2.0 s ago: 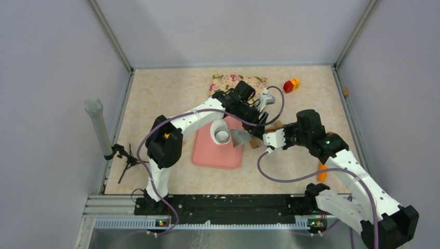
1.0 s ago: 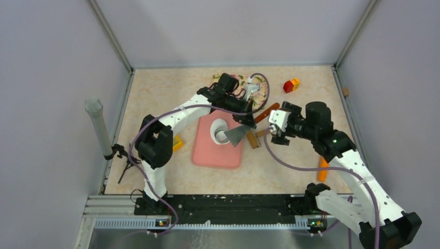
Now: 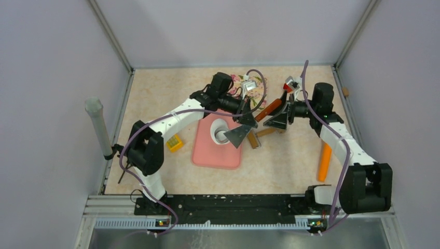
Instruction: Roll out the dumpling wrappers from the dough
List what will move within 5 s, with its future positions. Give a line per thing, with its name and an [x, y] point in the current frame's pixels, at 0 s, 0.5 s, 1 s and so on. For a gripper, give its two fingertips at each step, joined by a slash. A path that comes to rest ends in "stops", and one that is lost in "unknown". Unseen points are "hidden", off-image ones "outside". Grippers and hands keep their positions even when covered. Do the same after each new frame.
robot's left gripper: [258, 126]/[258, 126] [262, 131]/[262, 131] [262, 130]/[262, 130] [261, 132]/[261, 132] [260, 132]/[260, 132] [256, 127]/[260, 131] [203, 90]/[217, 96] [191, 111]/[205, 114] [198, 117]/[207, 118] stops
robot's right gripper: [264, 122]/[264, 113] [262, 118]/[262, 112] [263, 121]/[262, 119] [263, 120]/[262, 113] [262, 123]/[261, 119] [260, 122]/[260, 120] [261, 114]/[262, 112] [243, 127]/[243, 124] [238, 137]/[237, 134] stops

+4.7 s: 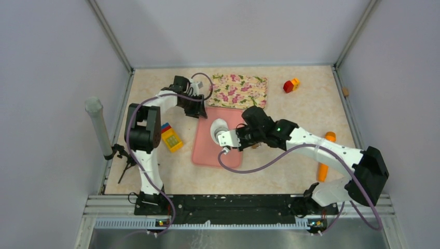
irregular white dough sheet: [220, 131] [220, 130] [220, 129] [220, 129] [219, 130] [215, 129] [210, 128] [203, 136] [200, 143] stops
robot's right gripper: [236, 139]/[235, 137] [235, 140]/[234, 137] [236, 138]/[235, 136] [235, 133]/[234, 131] [231, 126]/[230, 124] [222, 120]/[222, 118] [209, 113]/[208, 111] [199, 128]/[198, 125] [202, 146]/[201, 144] [190, 128]/[189, 125] [190, 137]/[189, 135]

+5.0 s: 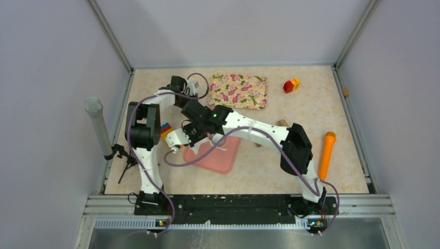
metal scraper with wooden handle: hidden hidden hidden hidden hidden hidden [243, 136] [255, 122] [265, 108] [272, 103] [281, 105]
pink cutting board: [215, 141] [215, 141] [215, 141] [215, 141] [215, 141] [215, 141] [215, 141] [215, 141] [219, 143] [227, 143] [231, 144]
metal ring cutter: [219, 138] [219, 138] [219, 138] hidden hidden hidden [219, 138] [219, 138] [223, 140] [230, 142] [232, 143]
irregular white dough sheet: [200, 145] [200, 152] [200, 159] [201, 161] [203, 161] [205, 160] [208, 159] [209, 159] [212, 161] [212, 159] [209, 155]
round white dumpling wrapper: [219, 138] [219, 138] [219, 138] hidden hidden hidden [219, 138] [219, 138] [223, 141] [230, 143] [232, 144]
wooden double-ended roller: [266, 132] [266, 132] [266, 132] [266, 132] [266, 132] [266, 132] [266, 132] [266, 132] [270, 133] [280, 135] [286, 136]
robot's left gripper: [202, 117]/[202, 117] [202, 117]/[202, 117] [202, 117]/[202, 117] [202, 117]/[202, 117] [202, 117]/[202, 117] [202, 117]/[202, 117] [201, 117]/[203, 117] [197, 116]/[203, 116] [202, 128]/[202, 128] [216, 125]/[216, 125] [227, 122]/[228, 122]
robot's right gripper: [191, 138]/[189, 136] [200, 155]/[198, 153] [199, 163]/[197, 161] [210, 140]/[209, 138] [215, 140]/[215, 137] [210, 157]/[210, 155] [223, 144]/[222, 141] [250, 114]/[250, 112] [261, 104]/[262, 102] [278, 94]/[279, 93] [282, 102]/[284, 100]

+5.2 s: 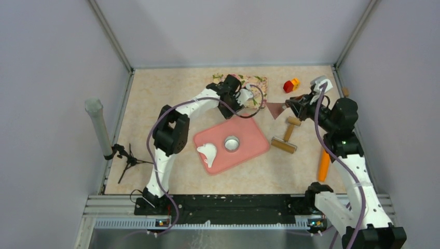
metal scraper with wooden handle: [284, 107] [293, 101] [289, 107] [287, 106] [287, 107] [282, 109] [276, 113] [276, 113] [277, 113] [277, 113] [268, 119]
metal ring cutter: [232, 144] [232, 144] [232, 144] [232, 144] [232, 144] [231, 139] [204, 115] [196, 116] [191, 115] hidden [190, 115]
robot's left gripper: [226, 112]/[229, 118] [224, 101]/[234, 112] [227, 133]/[232, 139] [228, 135]/[232, 139] [229, 140]/[230, 140] [229, 134]/[229, 134] [200, 112]/[200, 112] [190, 112]/[191, 112] [183, 110]/[195, 114] [188, 137]/[197, 140] [199, 137]/[199, 137]
robot's right gripper: [288, 99]/[290, 98] [300, 92]/[302, 92] [295, 99]/[297, 98] [295, 98]/[297, 97] [294, 99]/[296, 98] [289, 100]/[291, 100] [283, 104]/[285, 103] [283, 104]/[285, 103] [284, 103]/[286, 103] [284, 104]/[285, 103] [274, 109]/[275, 108]

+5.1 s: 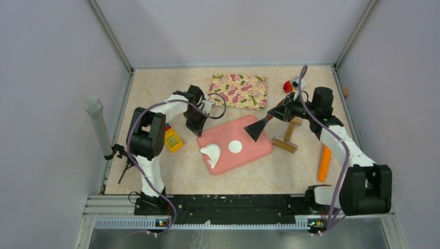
metal scraper with wooden handle: [265, 121] [260, 123] [258, 124] [263, 112] [268, 110] [269, 111] [268, 112] [266, 116] [266, 117] [261, 123] [253, 126]
robot's left gripper: [201, 136]/[201, 136] [205, 132]/[205, 132] [205, 131]/[205, 131] [201, 98]/[211, 110] [199, 79]/[212, 90] [200, 93]/[211, 106] [196, 92]/[208, 104] [194, 104]/[207, 115] [197, 131]/[206, 137] [204, 132]/[204, 132] [205, 131]/[205, 131]
robot's right gripper: [268, 111]/[269, 110] [262, 112]/[263, 111] [258, 112]/[259, 112] [262, 105]/[263, 104] [273, 101]/[274, 100] [273, 101]/[274, 99] [272, 101]/[274, 100] [269, 107]/[270, 105] [269, 107]/[270, 106] [263, 112]/[264, 111] [253, 116]/[253, 115]

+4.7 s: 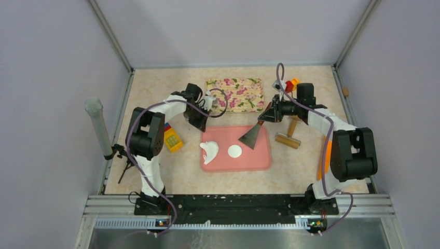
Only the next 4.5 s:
metal scraper with wooden handle: [256, 127] [250, 125] [249, 128] [248, 129] [247, 130] [247, 130] [247, 131] [247, 130] [250, 127] [252, 125]
robot's right gripper: [258, 118]/[258, 117] [251, 114]/[251, 114] [249, 118]/[249, 117] [248, 119]/[249, 118] [247, 120]/[248, 120] [247, 120]/[247, 120] [246, 121]/[247, 121] [246, 120]/[247, 119] [250, 112]/[250, 112] [251, 116]/[252, 116]

